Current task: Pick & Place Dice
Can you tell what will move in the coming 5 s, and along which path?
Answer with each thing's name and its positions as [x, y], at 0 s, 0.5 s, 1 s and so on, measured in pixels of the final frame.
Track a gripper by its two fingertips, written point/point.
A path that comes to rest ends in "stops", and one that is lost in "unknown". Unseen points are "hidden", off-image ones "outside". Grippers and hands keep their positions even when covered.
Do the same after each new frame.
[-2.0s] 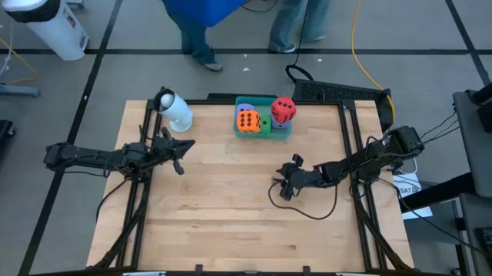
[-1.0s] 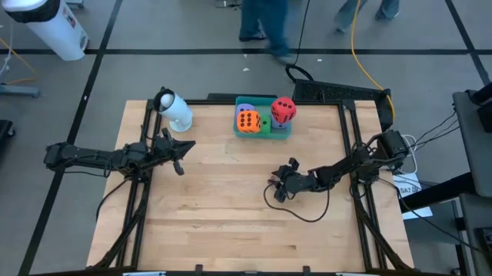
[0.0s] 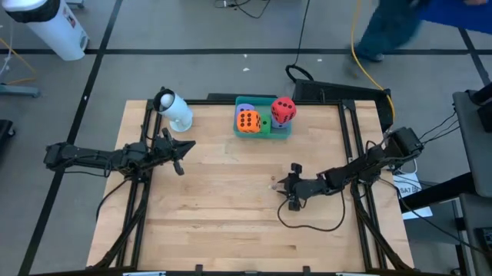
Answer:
tiny bluish die: [278, 187] [277, 189] [275, 189] [276, 175] [276, 156] [276, 134] [278, 132] [278, 133] [276, 134] stops
robot's left gripper: [196, 142]/[196, 143] [196, 142]/[196, 143] [196, 142]/[196, 143] [196, 142]/[196, 143] [196, 142]/[196, 143] [196, 142]/[196, 143] [196, 142]/[196, 143] [196, 142]/[196, 143] [196, 142]/[196, 143] [218, 140]/[218, 140] [261, 130]/[261, 130]
robot's right gripper: [277, 191]/[278, 183] [274, 193]/[275, 185] [274, 191]/[275, 186] [274, 186]/[274, 184] [279, 140]/[280, 138] [275, 133]/[277, 131] [277, 131]/[280, 128] [278, 133]/[283, 127] [274, 136]/[278, 128] [272, 131]/[277, 123] [273, 130]/[278, 122]

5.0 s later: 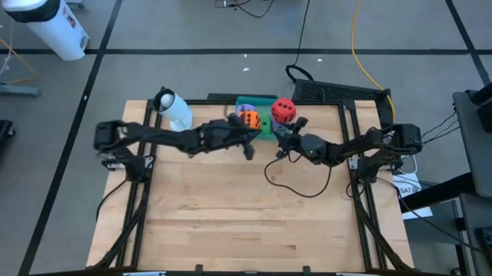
robot's left gripper: [261, 130]/[261, 130] [275, 129]/[275, 130] [273, 126]/[273, 126] [271, 125]/[271, 125] [219, 132]/[219, 132] [205, 150]/[205, 150] [207, 154]/[207, 155] stops
robot's right gripper: [273, 130]/[278, 122] [272, 129]/[277, 121] [272, 128]/[277, 120] [277, 125]/[283, 118] [279, 154]/[282, 144] [288, 174]/[288, 165] [287, 174]/[286, 166] [274, 178]/[274, 172] [271, 178]/[271, 170] [271, 179]/[272, 172] [274, 181]/[275, 172]

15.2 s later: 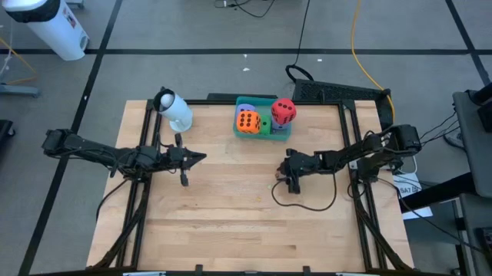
tiny red die: [278, 176] [278, 176] [278, 176] [278, 176] [278, 176] [278, 170] [276, 140] [276, 135] hidden hidden hidden
robot's left gripper: [207, 154]/[207, 156] [207, 154]/[207, 156] [206, 153]/[207, 154] [206, 153]/[207, 154] [206, 153]/[207, 154] [206, 153]/[207, 154] [206, 153]/[207, 154] [206, 152]/[207, 154] [206, 152]/[207, 153] [208, 166]/[208, 167] [232, 191]/[232, 194]
robot's right gripper: [277, 179]/[276, 170] [278, 179]/[277, 171] [275, 179]/[275, 171] [275, 180]/[274, 173] [277, 179]/[277, 172] [277, 175]/[277, 172] [275, 137]/[276, 135] [274, 135]/[277, 129] [268, 140]/[272, 132] [287, 148]/[288, 146] [295, 151]/[296, 151]

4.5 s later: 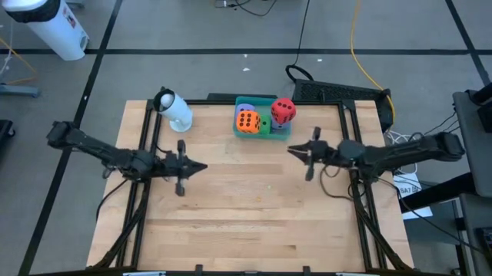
tiny orange die: [258, 199] [258, 199] [258, 199] [258, 199] [258, 199] [258, 199] [263, 186] hidden hidden hidden hidden
robot's left gripper: [208, 166]/[208, 167] [232, 191]/[232, 194] [252, 198]/[254, 212] [256, 198]/[258, 212] [257, 194]/[259, 207] [256, 194]/[258, 205] [260, 197]/[261, 199] [278, 151]/[279, 152] [279, 130]/[283, 138] [277, 130]/[281, 142] [231, 157]/[231, 157]
robot's right gripper: [287, 148]/[288, 146] [295, 151]/[296, 151] [295, 153]/[295, 153] [295, 154]/[295, 154] [295, 154]/[295, 154] [295, 154]/[295, 154] [295, 154]/[295, 154] [295, 154]/[295, 153] [295, 154]/[295, 153] [295, 154]/[295, 154] [298, 150]/[298, 150]

